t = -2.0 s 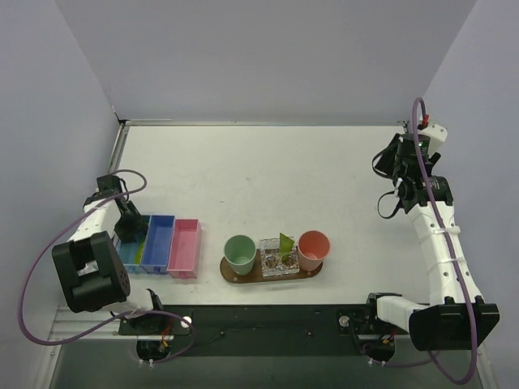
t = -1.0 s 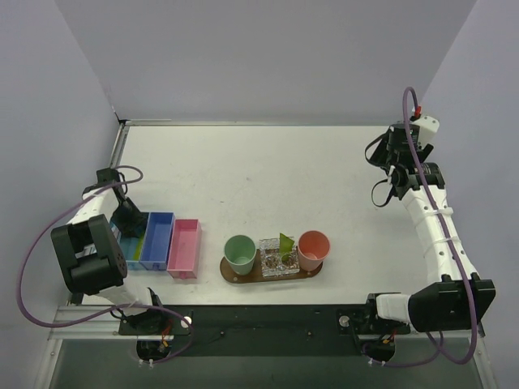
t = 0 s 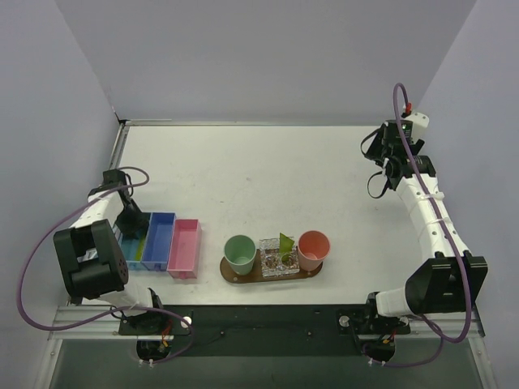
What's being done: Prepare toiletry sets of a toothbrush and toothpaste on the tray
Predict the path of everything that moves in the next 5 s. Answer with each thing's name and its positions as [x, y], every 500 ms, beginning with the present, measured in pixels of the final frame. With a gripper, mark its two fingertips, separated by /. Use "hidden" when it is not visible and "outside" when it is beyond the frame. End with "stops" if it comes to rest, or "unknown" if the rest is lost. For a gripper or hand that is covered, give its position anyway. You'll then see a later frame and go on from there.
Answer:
lime green toothpaste tube: [142, 240] [143, 232] [145, 225] [148, 220] [153, 219] [149, 224] [141, 214] [148, 190] [170, 178] [184, 172] [189, 171]
white toothbrush: [111, 242] [112, 234] [112, 227] [114, 223] [118, 229] [118, 234] [118, 236] [118, 236] hidden hidden hidden
blue three-compartment organizer: [136, 241] [138, 234] [140, 228] [143, 224] [147, 223] [150, 227] stops
pink rectangular bin: [184, 248] [184, 248] [184, 248] [187, 248] [194, 247] [199, 247] stops
pink toothbrush: [116, 246] [117, 238] [118, 232] [122, 229] [128, 233] [129, 237] [129, 238] [129, 238] [129, 238] [129, 238] hidden
robot's left gripper: [137, 238]/[145, 233] [140, 218]/[147, 212] [143, 218]/[152, 212] [148, 213]/[156, 209] [156, 210]/[156, 210] [152, 215]/[152, 215] [140, 206]/[140, 206] [145, 168]/[145, 168] [161, 160]/[161, 160] [171, 157]/[171, 157] [180, 160]/[180, 160]
robot's right gripper: [376, 153]/[396, 161] [378, 147]/[397, 156] [377, 144]/[396, 152] [376, 140]/[395, 149] [377, 140]/[396, 149] [375, 139]/[394, 147] [363, 135]/[383, 141] [324, 113]/[345, 114] [218, 190]/[231, 176] [194, 210]/[205, 197] [194, 199]/[196, 197]

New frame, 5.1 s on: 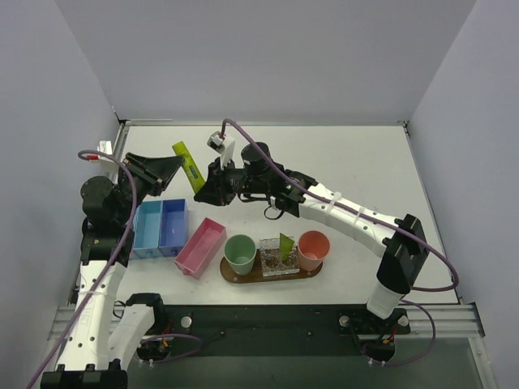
lime green toothpaste tube: [190, 170] [227, 168] [272, 216] [276, 255] [274, 265] [277, 269] [280, 238] [278, 219] [274, 204] [280, 204] [292, 202]
robot's left gripper: [180, 161]/[182, 157] [173, 146]/[189, 146] [256, 185]/[257, 208] [269, 225]/[264, 248] [267, 258]/[261, 270] [268, 265]/[263, 272] [273, 242]/[272, 250] [264, 212]/[265, 219] [261, 209]/[262, 215] [262, 210]/[262, 217] [245, 185]/[250, 199]
robot's right gripper: [194, 198]/[196, 196] [230, 197]/[233, 195] [280, 249]/[282, 247] [290, 286]/[292, 283] [292, 293]/[293, 290] [295, 293]/[296, 291] [290, 237]/[300, 223] [298, 208]/[306, 195] [297, 203]/[300, 195] [295, 197]/[296, 195] [300, 199]/[301, 198]

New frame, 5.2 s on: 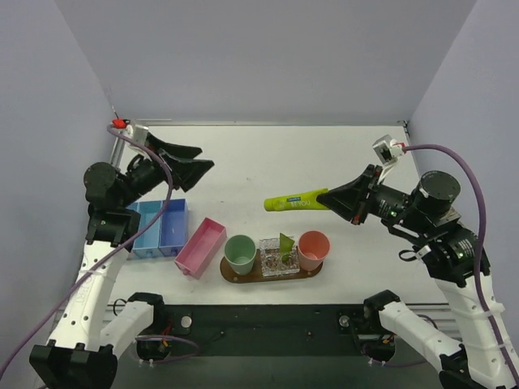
lime green toothpaste tube: [298, 201] [288, 225] [285, 229] [277, 234] [273, 237] [272, 239] [271, 243] stops
robot's left gripper: [201, 149]/[213, 160] [176, 156]/[196, 158] [170, 159]/[191, 159] stops
robot's right gripper: [316, 196]/[318, 194] [292, 220]/[295, 217] [285, 224]/[287, 222] [277, 229]/[280, 226] [273, 230]/[275, 227] [272, 231]/[274, 229] [269, 234]/[272, 231] [268, 236]/[270, 234] [267, 238]/[269, 236] [265, 239]/[269, 234] [261, 234]/[271, 222]

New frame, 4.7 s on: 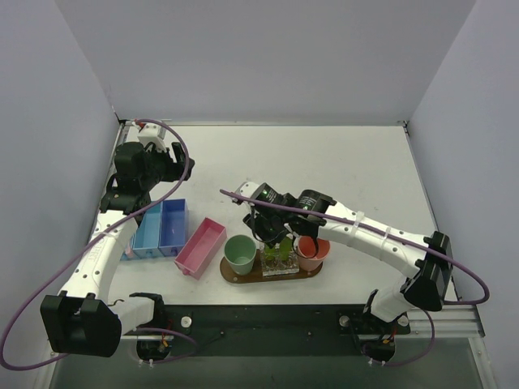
white toothbrush: hidden hidden [118, 236] [118, 236] [118, 236] [118, 236] [117, 235] [115, 235] [113, 233] [112, 223] [126, 192]
robot's left gripper: [172, 159]/[193, 161] [147, 168]/[168, 168] [122, 207]/[138, 203] [100, 234]/[118, 218] [106, 265]/[115, 246] [109, 262]/[115, 243] [106, 259]/[110, 242] [109, 255]/[111, 246] [104, 250]/[107, 243] [97, 226]/[100, 222] [114, 193]/[119, 191]
robot's right gripper: [264, 240]/[270, 232] [276, 212]/[289, 201] [308, 187]/[322, 179] [301, 186]/[315, 178] [300, 188]/[314, 181] [301, 189]/[314, 182] [301, 189]/[314, 182] [301, 189]/[314, 182] [301, 189]/[314, 183] [300, 190]/[313, 183] [289, 191]/[302, 182]

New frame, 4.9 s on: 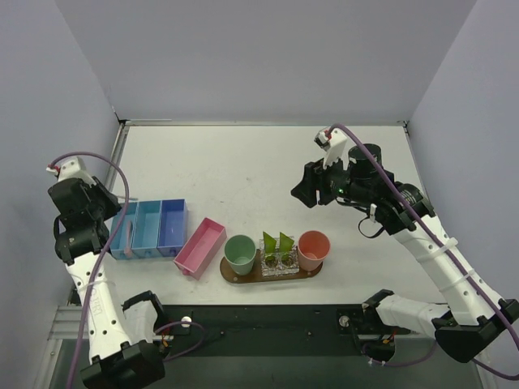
white toothbrush: [120, 197] [170, 172] [233, 201] [256, 212] [258, 214] [258, 200] [260, 187] [263, 187] [266, 195] [267, 204] [267, 204]
robot's left gripper: [110, 199]/[115, 196] [156, 168]/[161, 169] [219, 192]/[221, 195] [237, 201]/[238, 205] [237, 187]/[243, 206] [250, 190]/[256, 210] [277, 200]/[279, 207] [277, 199]/[279, 202] [269, 206]/[271, 209] stops
robot's right gripper: [292, 192]/[304, 184] [263, 193]/[274, 180] [239, 208]/[247, 191] [243, 216]/[248, 202] [247, 213]/[248, 210] [250, 185]/[252, 182] [251, 181]/[253, 178] [254, 188]/[263, 178] [278, 183]/[294, 171] [271, 182]/[287, 174] [275, 180]/[282, 176]

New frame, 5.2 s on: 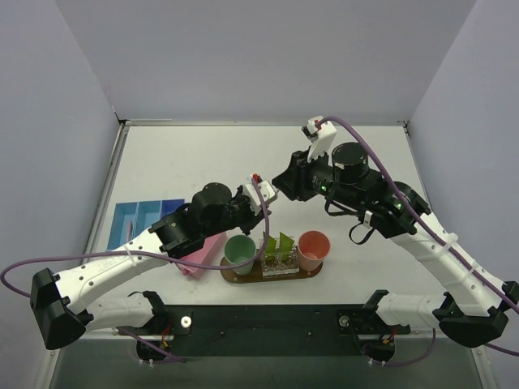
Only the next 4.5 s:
white toothbrush: [268, 204] [283, 207] [309, 222] [309, 240] [302, 248] [299, 251] [295, 253] stops
robot's left gripper: [269, 207]/[271, 211] [256, 191]/[272, 215] [199, 160]/[221, 170] [178, 163]/[202, 168] stops
robot's right gripper: [274, 180]/[281, 176] [290, 178]/[297, 174] [330, 205]/[337, 198] [314, 234]/[319, 227] [307, 239]/[312, 232] [301, 243]/[306, 236] [295, 248]/[300, 240] [292, 247]/[298, 239] stops

